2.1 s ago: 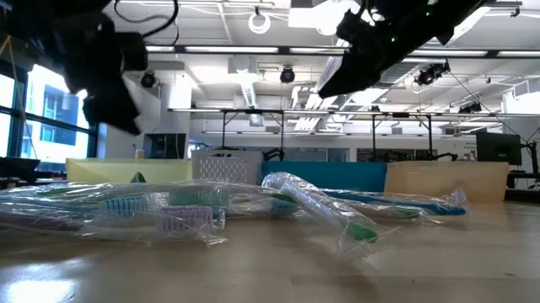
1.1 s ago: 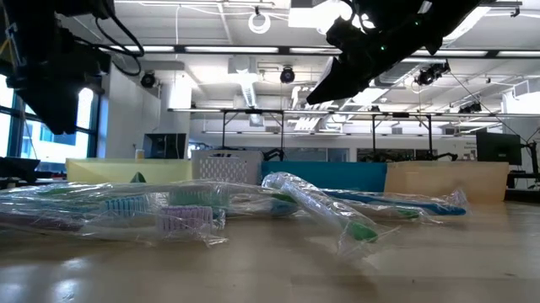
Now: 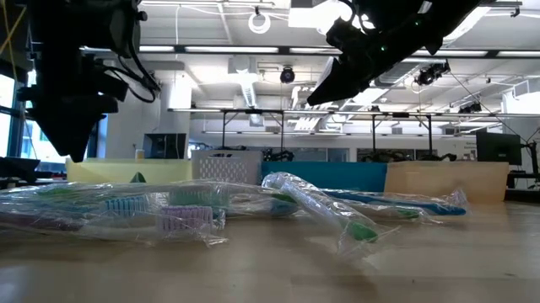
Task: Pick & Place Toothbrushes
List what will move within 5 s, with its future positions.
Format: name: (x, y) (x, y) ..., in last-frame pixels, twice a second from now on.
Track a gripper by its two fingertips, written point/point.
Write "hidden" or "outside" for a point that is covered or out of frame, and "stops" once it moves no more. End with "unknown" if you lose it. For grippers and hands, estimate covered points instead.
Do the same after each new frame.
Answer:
wrapped beige toothbrush: hidden hidden hidden hidden hidden hidden (59, 182) (111, 123) (154, 63) (147, 83) (144, 103)
robot's left gripper: (65, 154)/(78, 160) (75, 155)/(88, 160) (64, 179)/(79, 184) (52, 183)/(68, 189) (50, 198)/(67, 202) (59, 200)/(64, 201) (90, 186)/(91, 186) (158, 117)/(158, 117) (189, 57)/(189, 57) (177, 85)/(177, 85) (169, 104)/(169, 104)

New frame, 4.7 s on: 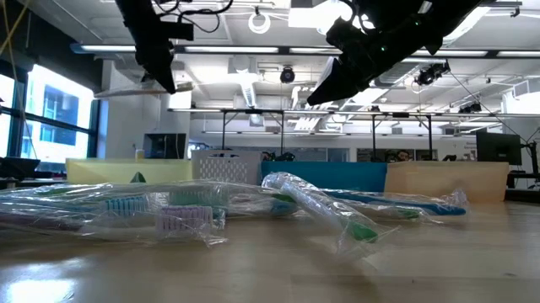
wrapped beige toothbrush: (144, 91) (143, 110) (141, 143) (140, 159) hidden hidden hidden hidden hidden hidden hidden
robot's left gripper: (172, 94)/(172, 94) (171, 114)/(171, 114) (168, 144)/(168, 144) (167, 161)/(167, 161) (164, 178)/(164, 178) (163, 177)/(165, 179) (176, 166)/(179, 168) (191, 131)/(191, 132) (197, 107)/(195, 107) (177, 109)/(167, 107) (166, 99)/(148, 97)

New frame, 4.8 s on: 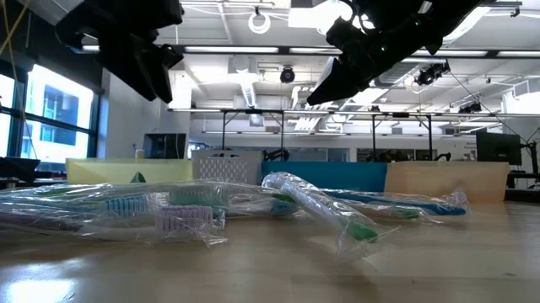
robot's left gripper: (169, 102)/(154, 100) (165, 96)/(145, 97) (151, 89)/(125, 90) (126, 85)/(93, 88) (144, 70)/(112, 73) (135, 67)/(101, 68) (81, 74)/(33, 66) outside outside outside outside
robot's right gripper: (308, 101)/(309, 103) (304, 95)/(306, 98) (302, 91)/(303, 93) stops

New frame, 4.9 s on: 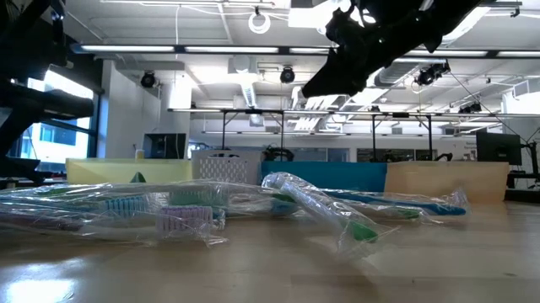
wrapped green and white toothbrush: hidden hidden hidden hidden hidden hidden (88, 125) (151, 122) (214, 118) (238, 146) (235, 154)
robot's left gripper: outside outside outside outside outside outside (180, 93)/(179, 93) (246, 64)/(245, 64) (250, 81)/(250, 80) (259, 128)/(260, 128) (253, 142)/(254, 142)
robot's right gripper: (303, 92)/(304, 94) (303, 91)/(304, 94) (303, 94)/(304, 96) (304, 95)/(305, 97) (304, 95)/(305, 98) (304, 96)/(305, 98) (316, 105)/(316, 107) (322, 113)/(322, 114) stops

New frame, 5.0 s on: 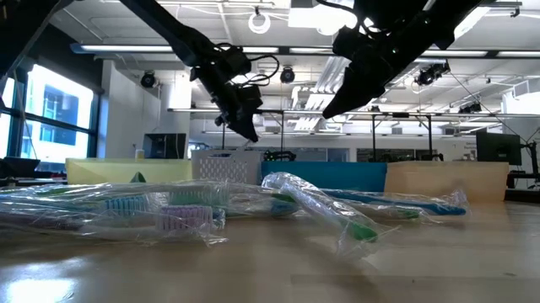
robot's left gripper: (253, 142)/(254, 142) (248, 144)/(250, 144) (246, 143)/(251, 145) (261, 142)/(263, 144) (277, 114)/(276, 117) (252, 80)/(250, 84) (202, 43)/(195, 49) (166, 50)/(156, 57) (166, 54)/(156, 62) stops
robot's right gripper: (324, 115)/(324, 116) (324, 115)/(324, 116) (324, 115)/(324, 116) (326, 118)/(327, 119) (333, 125)/(333, 126) (331, 123)/(332, 124) (311, 99)/(312, 101) (310, 97)/(312, 101) (298, 89)/(301, 94) (287, 115)/(290, 120) (281, 105)/(284, 110)

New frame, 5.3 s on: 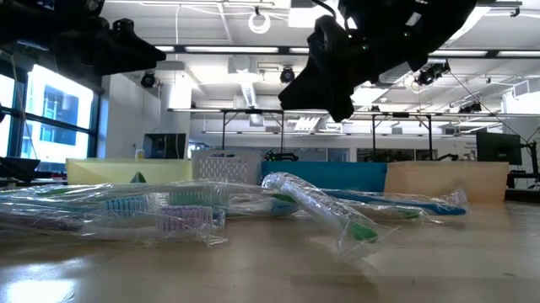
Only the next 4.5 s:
robot's right gripper: (280, 98)/(282, 105) (280, 97)/(281, 103) (279, 96)/(281, 102) (278, 94)/(279, 100) (272, 78)/(273, 84) (272, 81)/(274, 86) (271, 78)/(275, 88) (271, 78)/(274, 84) (281, 95)/(283, 99) (300, 103)/(300, 107)

